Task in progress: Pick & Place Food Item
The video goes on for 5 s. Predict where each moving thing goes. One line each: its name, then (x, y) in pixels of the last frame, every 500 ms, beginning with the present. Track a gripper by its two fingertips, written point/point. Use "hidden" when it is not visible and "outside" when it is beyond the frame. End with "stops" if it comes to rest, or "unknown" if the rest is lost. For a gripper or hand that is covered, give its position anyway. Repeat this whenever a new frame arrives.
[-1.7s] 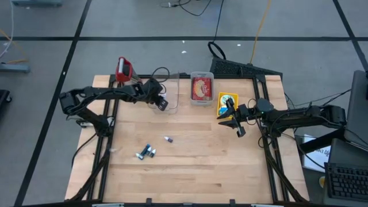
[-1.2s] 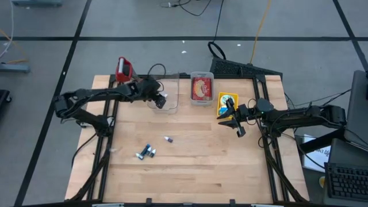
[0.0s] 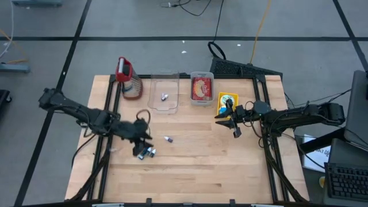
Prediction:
small food coloring bottle with white cap: (140, 156) hidden hidden hidden hidden hidden hidden hidden (166, 106) hidden hidden
robot's left gripper: (153, 139)/(154, 146) (142, 161)/(146, 167) (135, 157)/(143, 159) (138, 153)/(145, 156) (132, 155)/(139, 157) (131, 157)/(137, 158) (133, 157)/(135, 157) (148, 145)/(150, 145) (167, 111)/(168, 112) (162, 88)/(164, 89) (166, 88)/(167, 89)

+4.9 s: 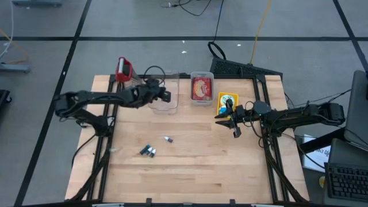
robot's left gripper: (164, 87)/(165, 88) (166, 89)/(168, 89) (166, 89)/(168, 90) (165, 89)/(170, 91) (169, 96)/(172, 100) (149, 134)/(151, 139) (141, 148)/(145, 153) (139, 149)/(143, 155) (139, 150)/(142, 155) (142, 149)/(143, 151) (151, 129)/(152, 130)

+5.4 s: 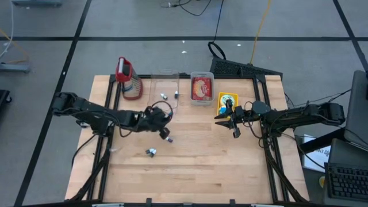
dark bottle with blue cap: (170, 117) (174, 94) (166, 81) (165, 81) (164, 81) (163, 80) (167, 83) (173, 88) stops
robot's left gripper: (168, 118)/(169, 120) (175, 95)/(177, 96) (165, 81)/(167, 83) (164, 83)/(166, 84) (164, 81)/(166, 82) (164, 82)/(166, 83) (162, 82)/(166, 84) (164, 84)/(169, 89) (166, 117)/(167, 123) (150, 149)/(152, 156) (147, 148)/(149, 154)

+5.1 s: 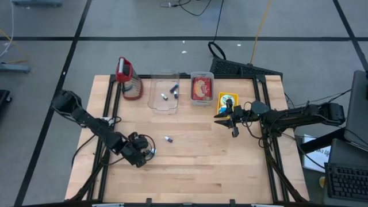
small food coloring bottle with white cap: (149, 151) (149, 151) (149, 150) hidden (162, 131) (165, 122) (170, 112) (173, 101) (168, 90) (165, 83) (165, 82)
robot's left gripper: (147, 148)/(149, 154) (149, 146)/(151, 153) (149, 147)/(150, 150) (150, 145)/(151, 148) (160, 132)/(161, 134) (170, 121)/(171, 124) (176, 113)/(177, 116) (173, 99)/(174, 101) (168, 88)/(170, 90) (162, 80)/(164, 81) (160, 80)/(162, 81)

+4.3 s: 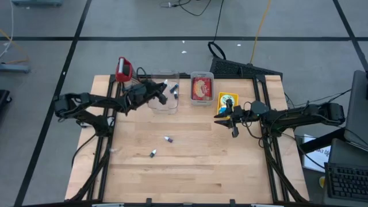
robot's left gripper: (165, 83)/(167, 85) (160, 79)/(162, 81) (163, 82)/(165, 83) (165, 81)/(167, 82) (165, 81)/(167, 82) (164, 81)/(167, 82) (164, 81)/(169, 84) (167, 88)/(170, 93) (168, 135)/(166, 142) (158, 155)/(158, 161) (151, 152)/(154, 157)

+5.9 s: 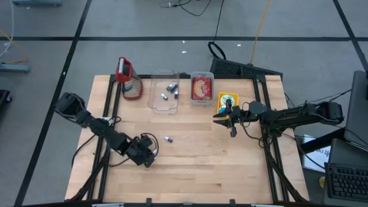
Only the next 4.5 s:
small food coloring bottle with white cap: (154, 154) (152, 151) (152, 149) (152, 147) (163, 149) (172, 146) (178, 142) (180, 134) (180, 118) (166, 105)
robot's left gripper: (148, 150)/(151, 154) (146, 146)/(148, 151) (147, 143)/(149, 149) (147, 144)/(149, 148) (158, 149)/(159, 151) (176, 146)/(176, 149) (181, 142)/(180, 145) (183, 135)/(183, 137) (183, 119)/(184, 121) (168, 103)/(169, 105)

